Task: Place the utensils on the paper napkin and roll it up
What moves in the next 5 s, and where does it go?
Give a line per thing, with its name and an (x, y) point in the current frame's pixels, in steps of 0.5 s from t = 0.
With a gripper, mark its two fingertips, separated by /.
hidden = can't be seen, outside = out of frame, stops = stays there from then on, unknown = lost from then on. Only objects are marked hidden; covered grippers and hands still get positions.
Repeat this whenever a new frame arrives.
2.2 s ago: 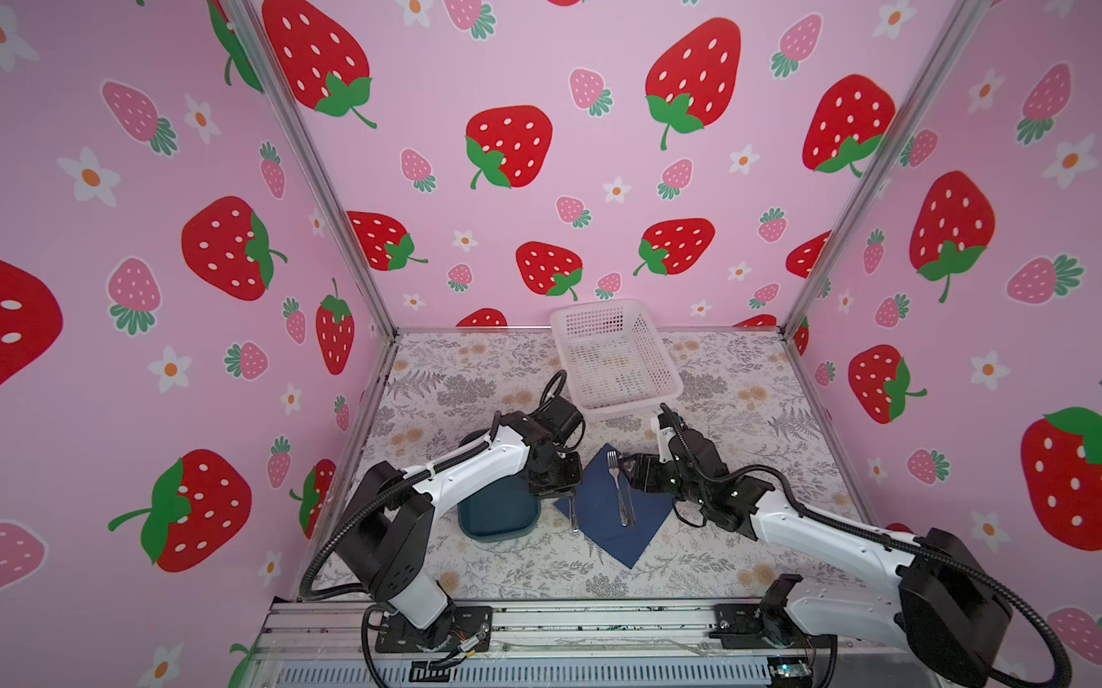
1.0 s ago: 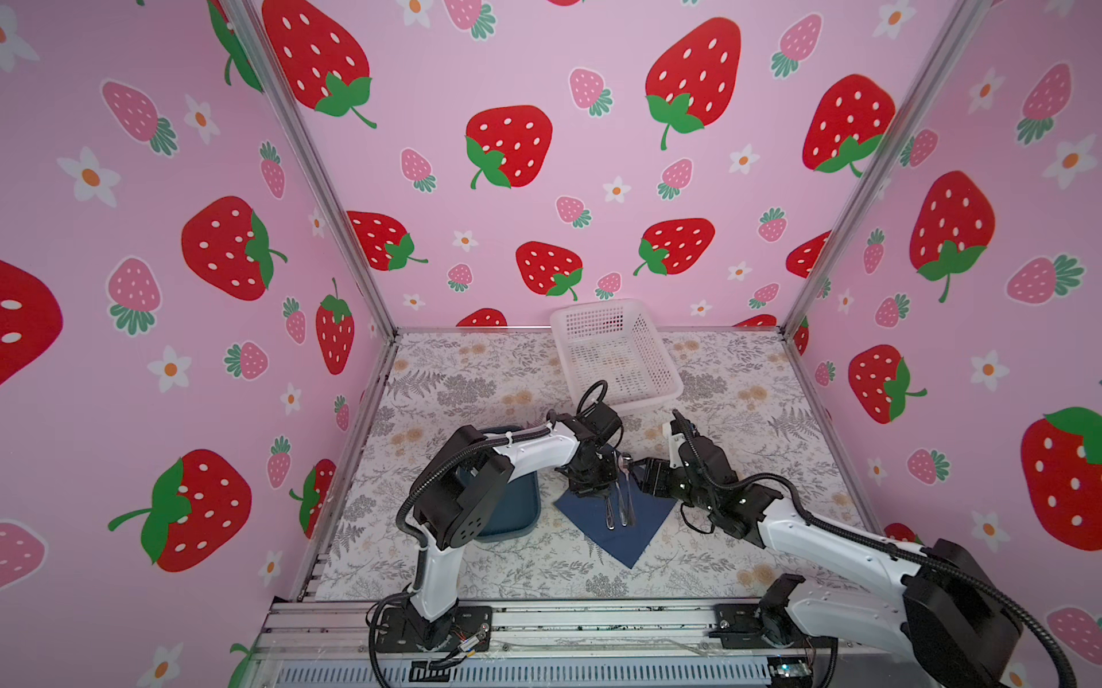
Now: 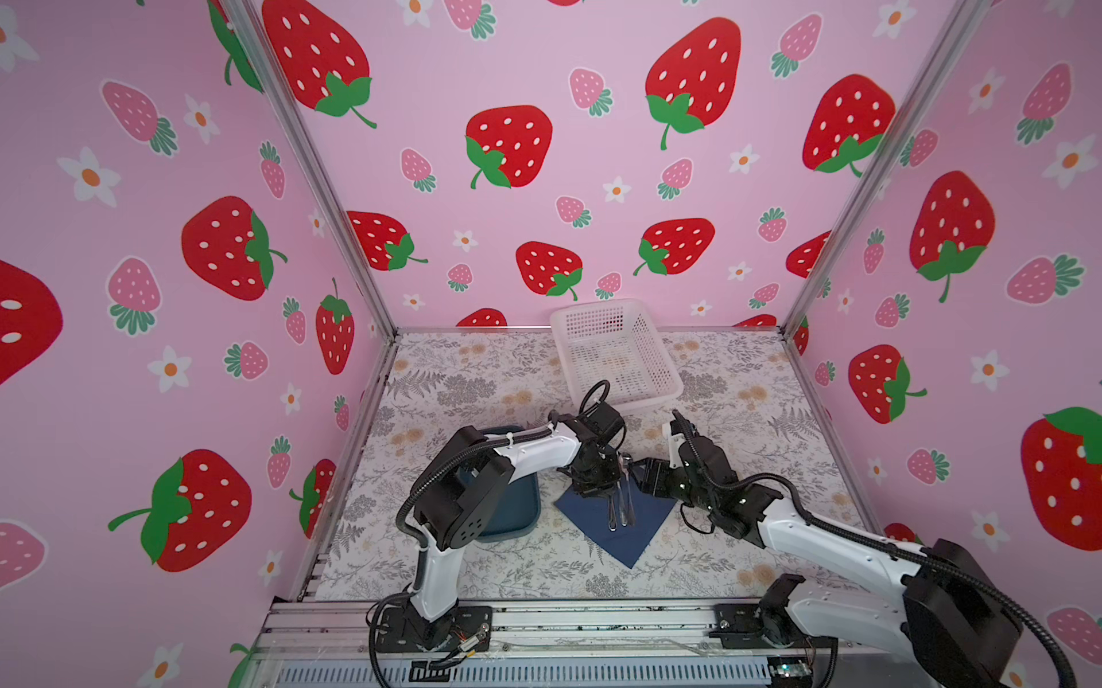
robot's left gripper: (611, 495)/(616, 493) (605, 489)/(613, 486) (586, 489)/(594, 487) (581, 490)/(588, 488) stops
robot's right gripper: (630, 465)/(649, 470) (631, 462)/(651, 467) (638, 476)/(650, 481) (620, 476)/(632, 479) (615, 478)/(626, 481) (613, 478)/(624, 480) (624, 470)/(633, 472) (618, 470)/(625, 471) stops

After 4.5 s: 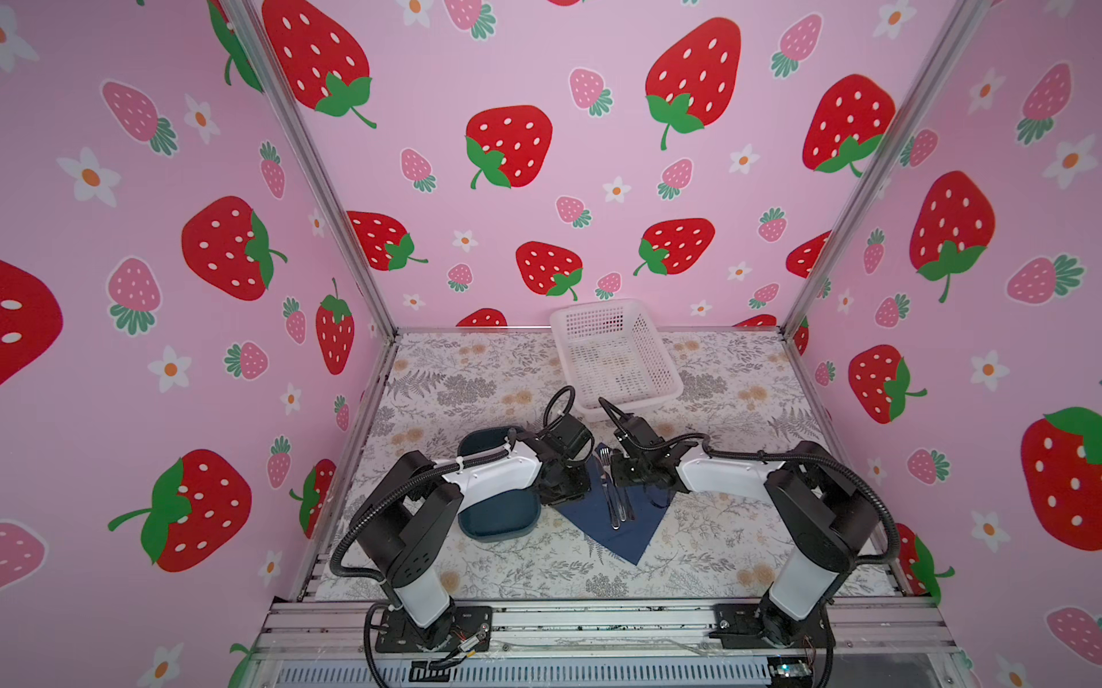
robot's left gripper: (577, 498)/(583, 496) (576, 495)/(582, 493) (574, 497)/(584, 495) (576, 517)/(588, 516) (565, 505)/(583, 504) (560, 511)/(580, 512) (571, 513)/(590, 516) (586, 524)/(604, 527) (603, 519)/(618, 522) (619, 512)/(620, 513) (612, 513)/(614, 513)
robot's right gripper: (613, 470)/(622, 470) (613, 471)/(624, 470) (638, 479)/(650, 482) (642, 531)/(653, 539) (635, 547)/(646, 556) (625, 538)/(636, 548) (619, 521)/(631, 533) (622, 500)/(633, 514) (626, 496)/(636, 511) (641, 498)/(650, 513) (647, 500)/(654, 505)

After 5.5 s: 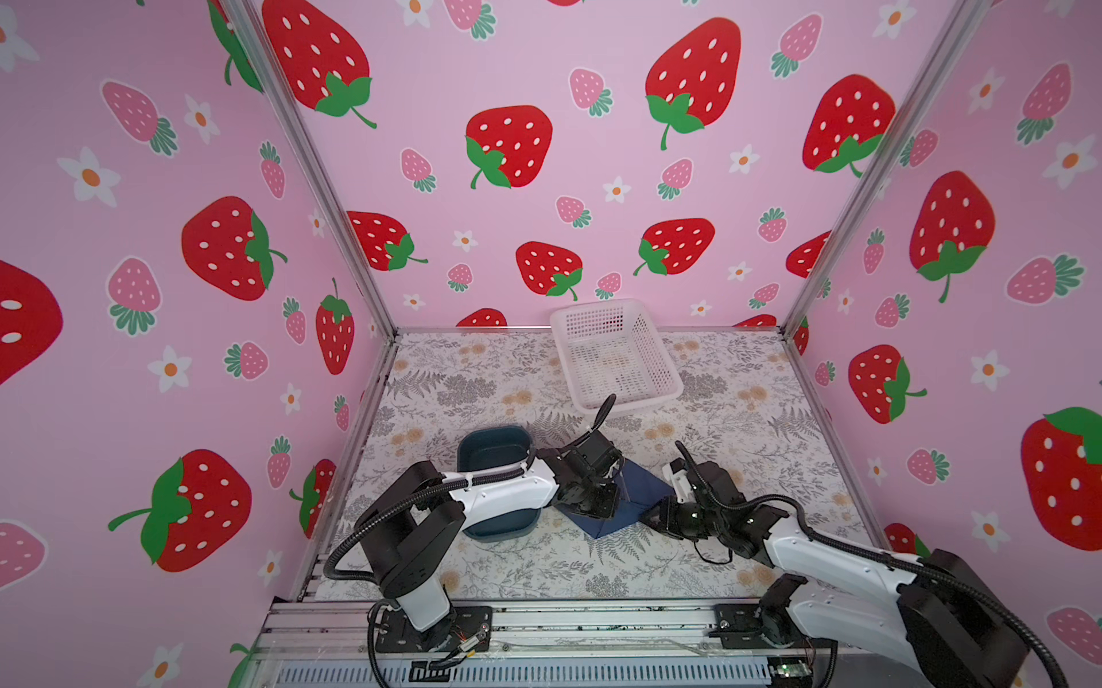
robot's left gripper: (611, 510)/(612, 510) (611, 510)/(612, 510) (609, 509)/(610, 509) (607, 511)/(608, 511) (608, 509)/(609, 509) (607, 509)/(608, 510) (605, 509)/(609, 510) (603, 502)/(612, 504) (611, 519)/(614, 519) (596, 530)/(601, 530) (584, 520)/(587, 520)
robot's right gripper: (640, 517)/(643, 519) (642, 506)/(645, 508) (641, 495)/(647, 497) (641, 506)/(643, 506) (651, 508)/(653, 509) (646, 499)/(651, 501) (636, 509)/(641, 511) stops

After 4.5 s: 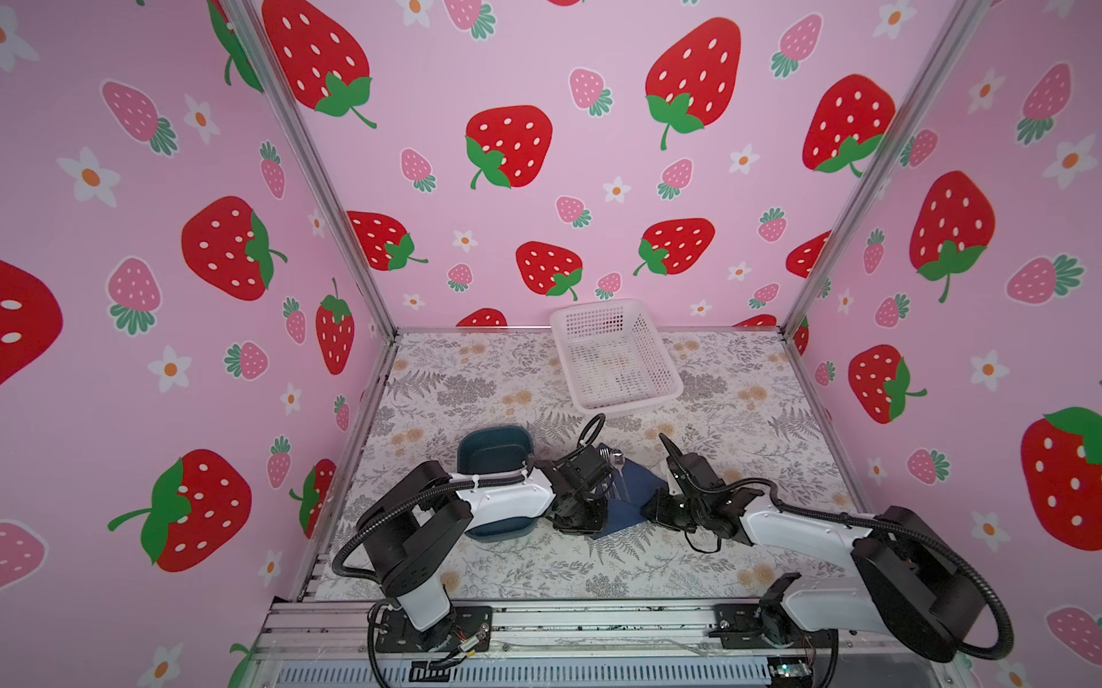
robot's left gripper: (596, 530)/(601, 530) (584, 520)/(587, 520) (565, 522)/(568, 522) (605, 506)/(610, 507) (636, 519)/(638, 519) stops
robot's right gripper: (642, 511)/(647, 513) (643, 510)/(648, 512) (643, 510)/(648, 512) (643, 510)/(647, 512) (642, 510)/(647, 512) (642, 510)/(647, 512) (641, 509)/(648, 512) (669, 479)/(687, 489) (662, 486)/(677, 497) (654, 496)/(667, 508) (658, 500)/(669, 514)

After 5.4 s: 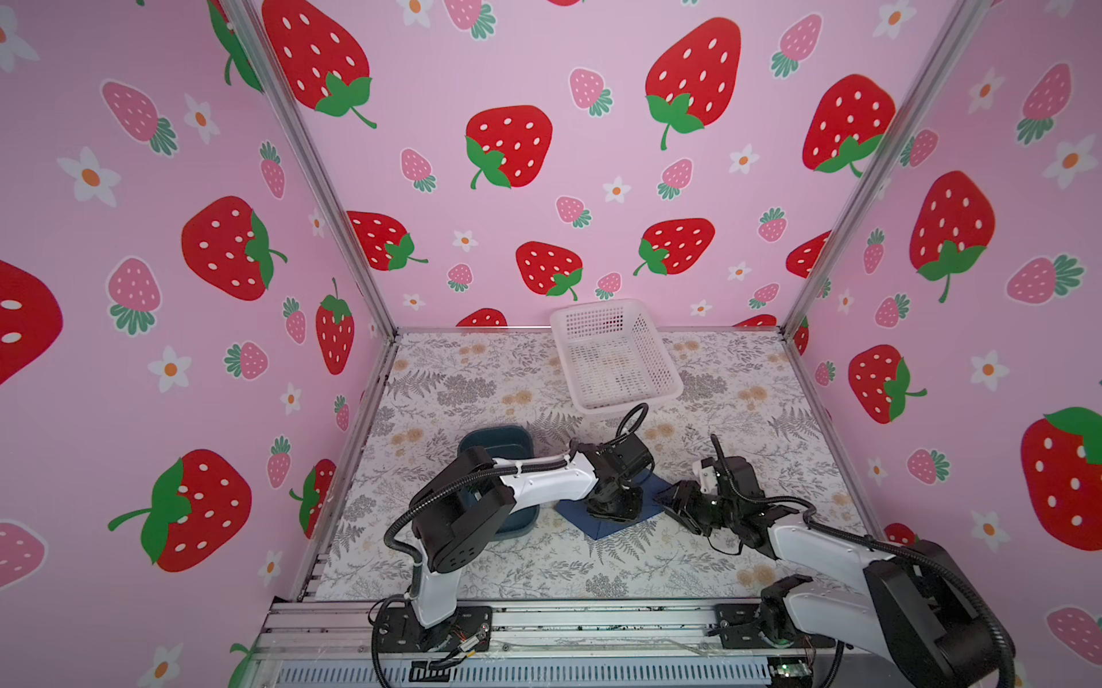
robot's right gripper: (656, 497)/(666, 511) (655, 490)/(663, 506) (654, 482)/(662, 498) (651, 481)/(659, 495) (652, 494)/(659, 507) (659, 501)/(668, 515) (655, 500)/(662, 515) (653, 492)/(658, 507) (650, 485)/(654, 493) stops

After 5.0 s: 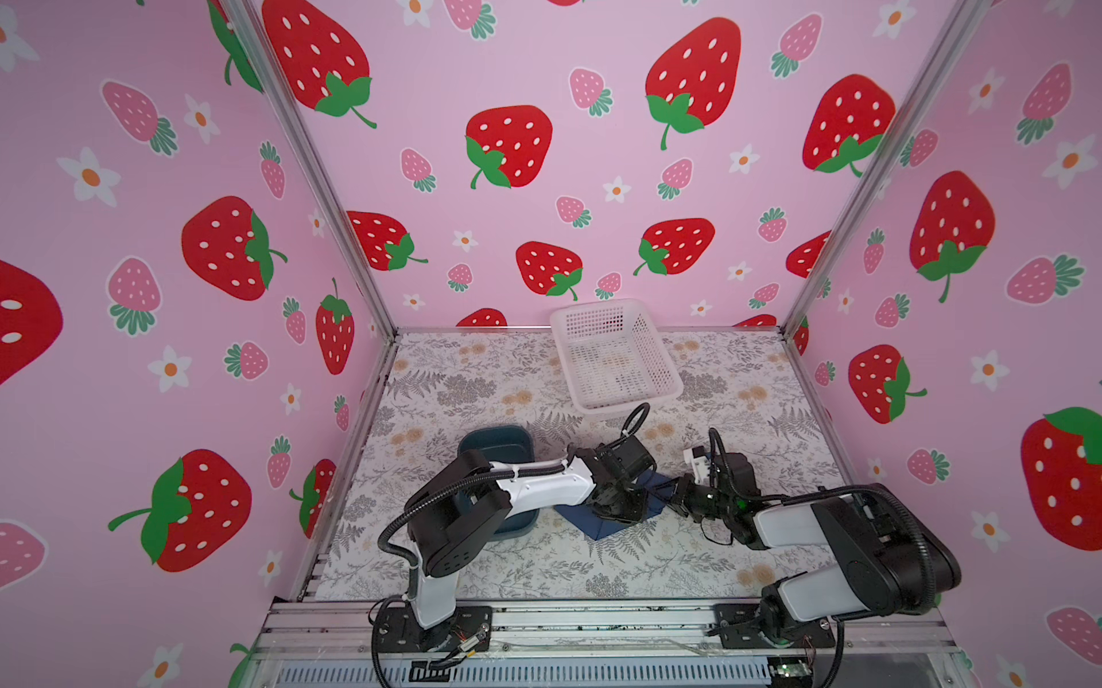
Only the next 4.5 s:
robot's left gripper: (636, 518)/(639, 519) (633, 517)/(636, 518) (632, 516)/(634, 516) (627, 514)/(629, 514) (626, 513)/(629, 513) (628, 510)/(631, 510) (636, 519)/(638, 519) (636, 511)/(638, 511) (636, 512)/(638, 512) (621, 501)/(625, 501)
robot's right gripper: (650, 490)/(652, 492) (650, 489)/(652, 493) (642, 490)/(645, 493) (637, 493)/(639, 495) (631, 493)/(632, 493) (633, 487)/(634, 487) (636, 484)/(636, 485) (636, 485)/(637, 486) (638, 485)/(639, 486) (628, 482)/(631, 484)

